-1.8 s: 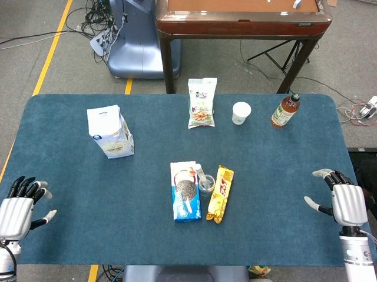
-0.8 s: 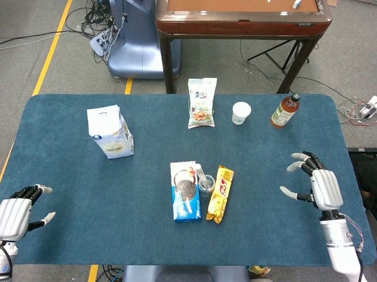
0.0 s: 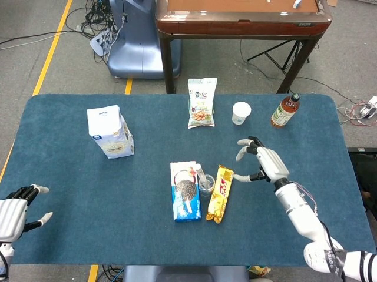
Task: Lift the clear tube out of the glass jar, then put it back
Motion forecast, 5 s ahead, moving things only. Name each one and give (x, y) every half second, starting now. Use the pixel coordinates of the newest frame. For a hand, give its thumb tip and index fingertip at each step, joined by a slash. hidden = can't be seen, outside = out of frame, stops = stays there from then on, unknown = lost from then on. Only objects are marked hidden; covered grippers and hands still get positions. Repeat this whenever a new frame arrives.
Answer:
clear tube with white cap: (202, 177) (202, 177) (202, 177) (202, 177) (202, 176) (203, 176) (202, 177) (207, 176) (215, 171) (224, 167) (233, 166)
right robot hand: (233, 176)/(237, 160) (219, 179)/(222, 164) (206, 182)/(209, 168) (201, 183)/(204, 169) (200, 181)/(203, 170) (200, 180)/(203, 170) (199, 181)/(203, 171) (205, 178)/(207, 166) (213, 173)/(216, 162) (221, 169)/(224, 161) (230, 169)/(234, 161)

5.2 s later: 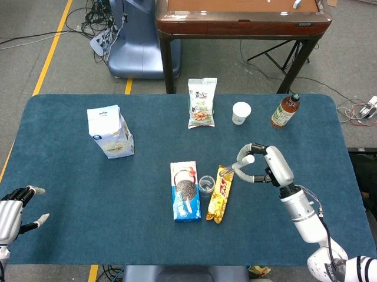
clear tube with white cap: (237, 166) (247, 166) (248, 165) (254, 166) (255, 164) (251, 164) (256, 164) (253, 164) (255, 164) (250, 166) (234, 165)
right robot hand: (234, 168)/(239, 160) (244, 170)/(248, 161) (246, 166)/(250, 159) (251, 168)/(255, 160) (253, 168)/(257, 161) (249, 165)/(254, 159) (253, 167)/(257, 160) (251, 164)/(255, 158) (253, 164)/(258, 158) (247, 167)/(252, 160) (231, 166)/(236, 159)

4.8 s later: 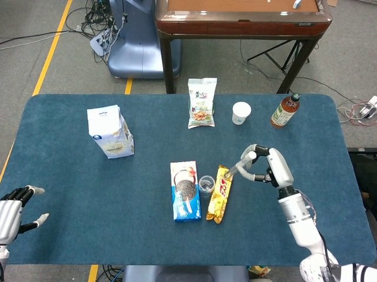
clear tube with white cap: (240, 164) (225, 166) (212, 168) (211, 171) (210, 176) (209, 179) (208, 180) (209, 184) stops
left robot hand: (48, 214)/(45, 191) (46, 214)/(42, 191) (44, 213)/(39, 191) stops
right robot hand: (237, 166)/(242, 159) (222, 166)/(226, 159) (210, 168)/(213, 160) (209, 171)/(211, 163) (208, 176)/(210, 168) (207, 180)/(209, 172) (206, 182)/(208, 174) (206, 186)/(211, 177) (207, 189)/(216, 180) (208, 192)/(219, 183) (228, 195)/(240, 187)

